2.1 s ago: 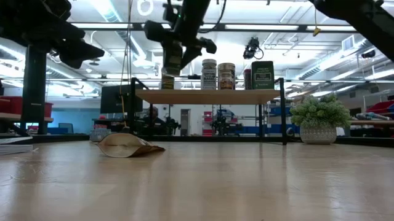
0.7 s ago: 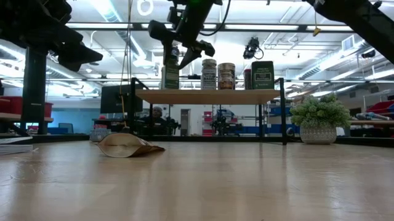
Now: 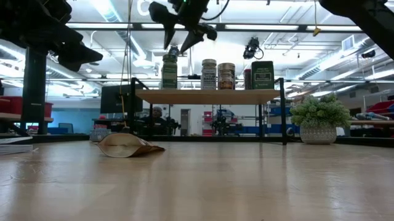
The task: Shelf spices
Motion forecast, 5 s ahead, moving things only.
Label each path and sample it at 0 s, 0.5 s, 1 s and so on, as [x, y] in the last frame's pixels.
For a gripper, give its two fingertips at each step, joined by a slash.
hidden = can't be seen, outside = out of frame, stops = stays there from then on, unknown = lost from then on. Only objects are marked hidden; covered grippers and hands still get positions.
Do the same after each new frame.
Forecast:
green spice bottle: [170, 72] [170, 72] [170, 72] [170, 72] [170, 72] [170, 72] [170, 72] [170, 72] [170, 72] [163, 72] [161, 72]
robot's left gripper: [102, 58]/[83, 40] [102, 58]/[83, 40] [100, 64]/[81, 49] [100, 64]/[80, 50] [100, 68]/[80, 59] [109, 60]/[97, 56] [111, 63]/[95, 56] [112, 68]/[97, 62] [114, 70]/[99, 64] stops
robot's right gripper: [165, 48]/[180, 52] [185, 37]/[199, 40] [199, 43]/[205, 43] [160, 61]/[160, 62] [153, 62]/[153, 62] [166, 61]/[166, 61] [166, 65]/[166, 65] [173, 75]/[173, 75] [183, 77]/[183, 77] [173, 73]/[173, 73] [176, 72]/[176, 72]

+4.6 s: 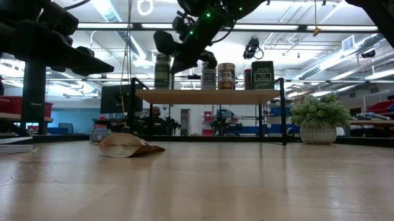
orange taco seasoning pouch: [128, 145] [128, 145] [128, 145] [128, 145] [128, 145] [128, 145] [128, 145] [133, 143] [143, 130] [148, 96] [176, 65]
robot's left gripper: [114, 70]/[100, 64] [113, 71]/[99, 65] [113, 70]/[100, 65] [114, 69]/[101, 62] [116, 62]/[105, 51] [116, 62]/[106, 52] stops
robot's right gripper: [172, 73]/[172, 73] [176, 69]/[176, 69] [172, 54]/[172, 54] [159, 66]/[164, 69] [155, 104]/[169, 108] [162, 124]/[175, 128] [143, 144]/[157, 144] [140, 159]/[144, 159] [136, 119]/[136, 119] [146, 74]/[146, 74] [175, 44]/[175, 44]

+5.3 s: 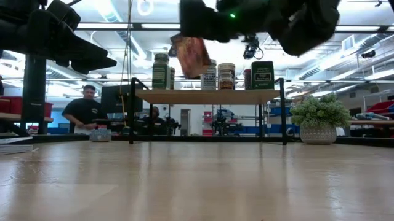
orange taco seasoning pouch: [191, 55] [185, 52] [186, 63] [185, 62] [187, 67] [188, 71] stops
robot's right gripper: [194, 30]/[194, 30] [193, 33]/[193, 33] [192, 46]/[192, 46] [190, 47]/[191, 47] [189, 47]/[193, 47] [190, 30]/[196, 30] [193, 32]/[194, 32] [190, 55]/[191, 55] [185, 64]/[185, 64] [153, 72]/[153, 72] [167, 79]/[167, 79]

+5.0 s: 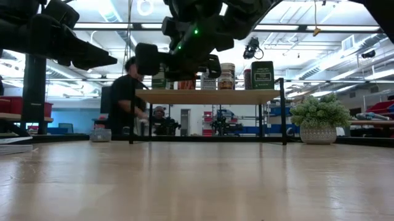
robot's left gripper: [117, 61]/[109, 55] [117, 65]/[108, 60] [117, 65]/[108, 61] [117, 65]/[108, 61] [117, 64]/[109, 58] [118, 60]/[110, 53] [113, 56]/[95, 41] [104, 48]/[81, 32] [102, 54]/[79, 41] [103, 50]/[79, 37] [103, 50]/[80, 37]
robot's right gripper: [167, 79]/[167, 79] [184, 71]/[184, 71] [191, 75]/[191, 75] [191, 71]/[191, 71] [164, 25]/[164, 25] [128, 44]/[129, 45] [157, 82]/[158, 83] [206, 55]/[206, 56] [256, 45]/[255, 46] [283, 62]/[283, 62] [299, 72]/[298, 72]

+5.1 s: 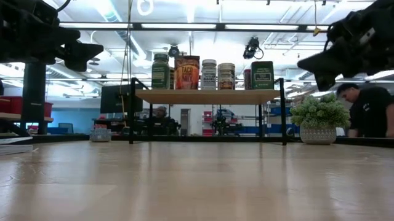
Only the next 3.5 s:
robot's right gripper: [297, 67]/[297, 68] [308, 46]/[308, 46] [314, 66]/[314, 66] [320, 117]/[320, 117] [322, 123]/[321, 123] stops

